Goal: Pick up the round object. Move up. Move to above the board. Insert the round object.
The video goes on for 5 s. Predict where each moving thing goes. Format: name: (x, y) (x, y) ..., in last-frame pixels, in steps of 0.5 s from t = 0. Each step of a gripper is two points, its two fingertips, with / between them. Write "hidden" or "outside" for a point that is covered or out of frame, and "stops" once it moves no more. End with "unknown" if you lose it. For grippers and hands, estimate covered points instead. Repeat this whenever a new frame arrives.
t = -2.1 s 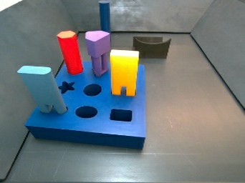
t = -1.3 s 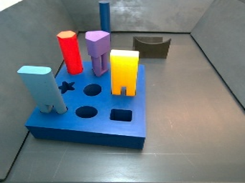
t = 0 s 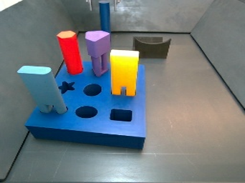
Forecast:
gripper: (115, 11)/(94, 11) (116, 15)/(95, 15) (110, 16)/(101, 16) (109, 16)/(100, 16) (109, 16)/(99, 16) (109, 16)/(99, 16) (109, 16)/(99, 16) (109, 16)/(99, 16) (109, 16)/(99, 16) (109, 16)/(99, 16) (114, 13)/(104, 13)

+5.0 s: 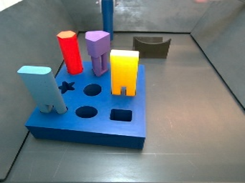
dark blue cylinder: (108, 19) (114, 11) (118, 5) (118, 2) (117, 2) (116, 4) (114, 6) (108, 7) (91, 12) (93, 28) (91, 47)
gripper: (114, 13)/(104, 13) outside outside outside outside outside outside outside outside (107, 12)/(86, 11) (102, 39)/(82, 37)

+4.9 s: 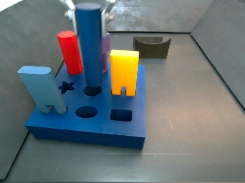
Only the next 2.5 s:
dark blue cylinder: (91, 45) (89, 55) (88, 59) (89, 58) (89, 60) (88, 67)
gripper: (104, 35)/(84, 34) (99, 49)/(80, 47) (99, 51)/(80, 49) (100, 50)/(81, 48) (101, 51)/(83, 49) (99, 64)/(81, 62)

